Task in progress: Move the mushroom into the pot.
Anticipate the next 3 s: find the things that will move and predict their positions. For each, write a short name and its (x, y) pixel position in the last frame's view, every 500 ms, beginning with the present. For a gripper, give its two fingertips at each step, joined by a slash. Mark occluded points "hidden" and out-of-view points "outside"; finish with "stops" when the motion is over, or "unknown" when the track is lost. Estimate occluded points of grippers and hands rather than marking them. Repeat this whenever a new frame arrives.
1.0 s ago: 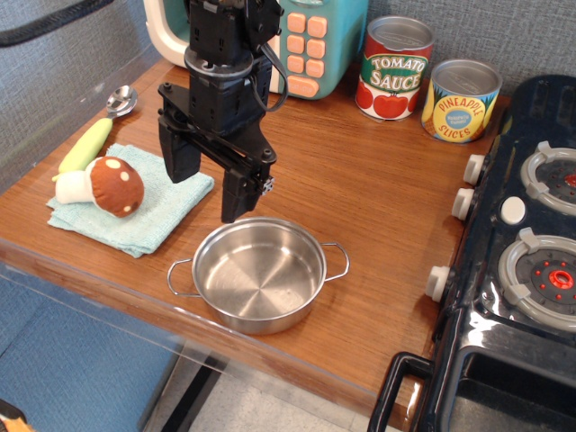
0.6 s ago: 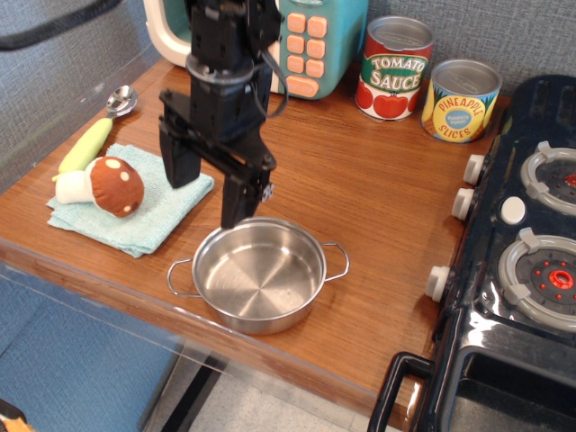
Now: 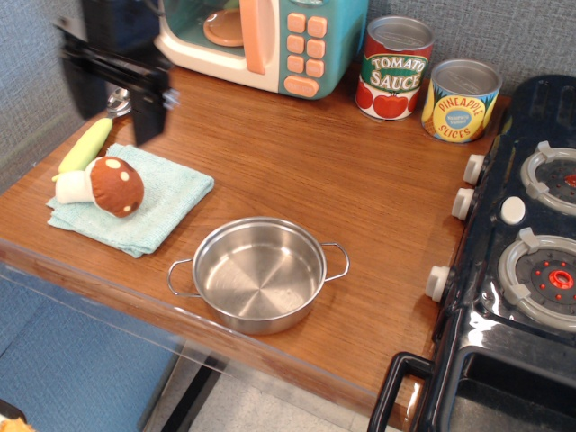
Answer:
plush mushroom with brown cap: (103, 186) (103, 186) (103, 186) (106, 167) (157, 148) (236, 223) (257, 266)
black robot gripper: (91, 115)/(147, 141) (76, 147)/(134, 170) (62, 179)/(121, 198) (87, 169)/(121, 181) (138, 151)/(164, 164) (214, 224)/(238, 243) (229, 229)/(272, 271)

